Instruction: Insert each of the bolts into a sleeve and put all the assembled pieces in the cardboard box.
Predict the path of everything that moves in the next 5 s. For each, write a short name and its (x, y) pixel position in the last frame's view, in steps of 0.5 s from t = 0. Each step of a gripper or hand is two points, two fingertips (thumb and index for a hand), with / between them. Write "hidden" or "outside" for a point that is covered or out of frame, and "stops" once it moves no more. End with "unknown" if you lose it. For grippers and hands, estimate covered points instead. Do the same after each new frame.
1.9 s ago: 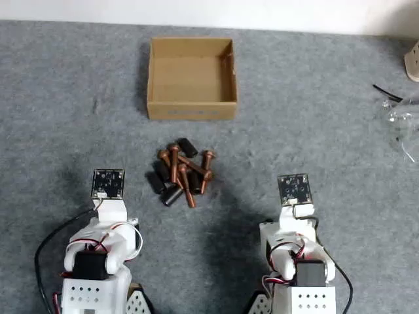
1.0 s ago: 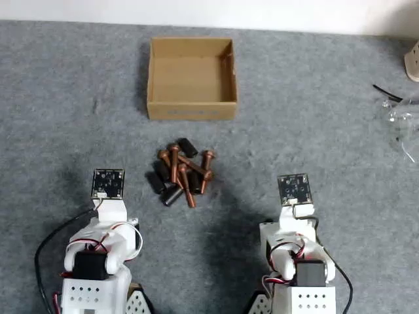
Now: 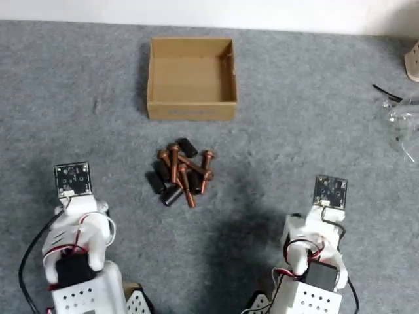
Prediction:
left gripper: (88, 203)/(93, 202) (73, 162)/(80, 161) (99, 144)/(108, 145) (116, 153)/(124, 153) (114, 158)/(122, 158) (109, 157)/(117, 156) (99, 158)/(107, 156) stops
right gripper: (296, 214)/(301, 215) (293, 207)/(298, 208) (294, 205)/(299, 206) (282, 200)/(287, 201) (247, 181)/(255, 179) (207, 159)/(219, 154) (179, 160)/(198, 149) (177, 152)/(195, 141) (181, 149)/(199, 140) (183, 151)/(199, 142) (183, 152)/(196, 144)

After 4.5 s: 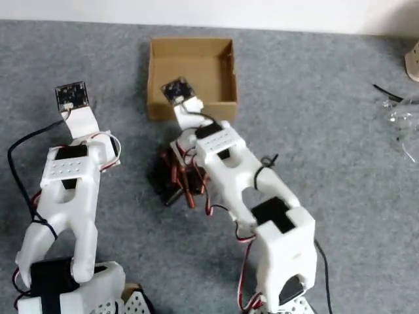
black sleeve: hidden hidden hidden hidden hidden (224, 160) (244, 182) stops
black sleeve: (162, 171) (162, 171) (162, 171) (162, 171) (162, 171) (162, 171) hidden hidden hidden hidden (155, 176)
left gripper: (99, 158)/(107, 156) (99, 158)/(107, 156) (99, 158)/(107, 156) (99, 158)/(107, 156) (121, 158)/(129, 157) (145, 160)/(155, 161) (159, 166)/(171, 166) (167, 167)/(179, 169) (165, 167)/(179, 168) (163, 166)/(177, 167) (161, 166)/(176, 165)
right gripper: (183, 151)/(198, 142) (183, 152)/(195, 144) (184, 152)/(196, 145) (186, 152)/(198, 146) (197, 152)/(210, 146) (218, 164)/(231, 160) (237, 185)/(251, 182) stops

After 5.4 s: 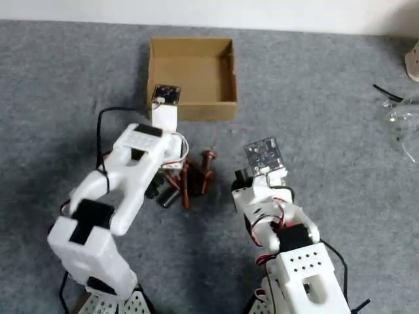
black sleeve: (243, 180) (243, 180) (243, 182) (243, 182) (243, 182) (243, 182) (244, 180) (245, 180) (245, 180) (241, 181) (217, 177)
copper bolt: (172, 162) (172, 162) (172, 162) (171, 162) (161, 155) (145, 137) (126, 106) (111, 144) (120, 154) (176, 139) (172, 137)
copper bolt: (164, 173) (164, 173) (164, 173) (163, 174) (157, 173) (151, 170) stops
left gripper: (164, 167)/(179, 166) (166, 169)/(180, 166) (168, 170)/(178, 167) (168, 170)/(176, 167) (159, 163)/(166, 161) (142, 146)/(150, 143) (122, 116)/(132, 113) (109, 152)/(120, 149) (118, 161)/(129, 158) (171, 141)/(185, 140) (170, 141)/(183, 138)
right gripper: (236, 184)/(250, 180) (236, 184)/(250, 180) (236, 186)/(250, 181) (236, 186)/(250, 181) (236, 186)/(250, 182) (236, 186)/(250, 182) (236, 183)/(251, 179) (238, 183)/(252, 177) (238, 183)/(252, 177) (234, 183)/(248, 178) (209, 181)/(222, 172)

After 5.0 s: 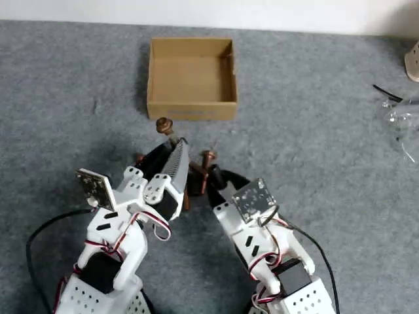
black sleeve: (217, 177) (208, 162) (206, 165) (200, 174) (202, 175) (203, 175) (204, 175) (205, 175) (206, 174) (207, 172) (210, 171)
copper bolt: (172, 137) (174, 139) (167, 131) (174, 135) (178, 142) (181, 147) (185, 152) (189, 157) (196, 162) (203, 167) (210, 171)
left gripper: (170, 141)/(183, 138) (172, 143)/(185, 140) (166, 136)/(178, 131) (171, 140)/(185, 135) (175, 145)/(188, 142) (178, 150)/(191, 147) (182, 155)/(195, 152) (181, 158)/(193, 154) (161, 149)/(170, 148) (140, 141)/(147, 141) (124, 134)/(129, 136)
right gripper: (209, 181)/(222, 172) (200, 167)/(215, 156) (198, 171)/(213, 160) (192, 179)/(207, 167) (193, 180)/(208, 167) (194, 180)/(209, 167) (196, 181)/(210, 167) (197, 181)/(210, 167) (197, 179)/(211, 165) (198, 177)/(213, 164) (201, 175)/(215, 163)

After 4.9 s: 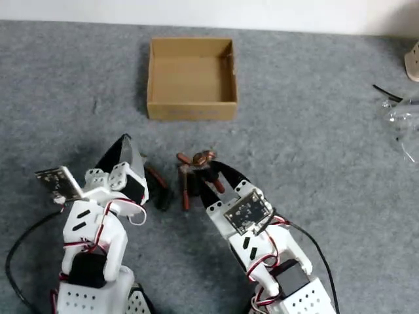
black sleeve: (208, 171) (215, 169) (222, 167) (224, 164) (223, 162) (209, 106) (228, 65) (222, 68) (220, 74) hidden (234, 87)
copper bolt: (208, 171) (216, 169) (223, 167) (224, 164) (223, 162) (209, 106) (228, 65) (222, 68) hidden hidden (234, 84)
cardboard box: (192, 78) (192, 78) (192, 78) (192, 78) (192, 78) (192, 78) (192, 78) (192, 78) (193, 78) (201, 77) (202, 79)
right gripper: (199, 175)/(213, 164) (206, 172)/(221, 161) (214, 169)/(228, 158) (215, 167)/(229, 157) (215, 166)/(230, 156) (204, 111)/(217, 103) (224, 70)/(236, 65) (218, 73)/(230, 68) (215, 78)/(227, 73) (215, 80)/(238, 74) (230, 68)/(254, 65)
hand on the right: outside outside outside outside outside outside outside (294, 307)/(258, 305) (287, 304)/(249, 307) outside outside

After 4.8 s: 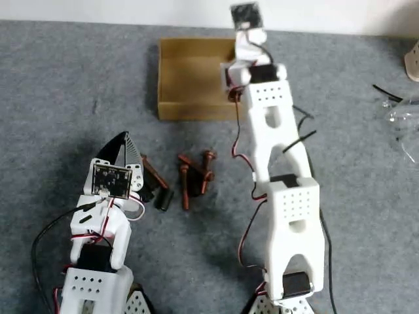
left gripper: (125, 132)/(129, 133) (125, 132)/(129, 133) (125, 132)/(129, 133) (123, 131)/(127, 132) (120, 131)/(124, 132) (117, 131)/(121, 132) stops
right gripper: (228, 69)/(252, 66) (232, 67)/(258, 64) (213, 88)/(239, 81) (194, 152)/(217, 141) (186, 167)/(208, 156) (178, 182)/(199, 172) (184, 182)/(206, 175) (187, 179)/(210, 173) (188, 181)/(206, 176) (189, 185)/(202, 181) (189, 185)/(201, 181)

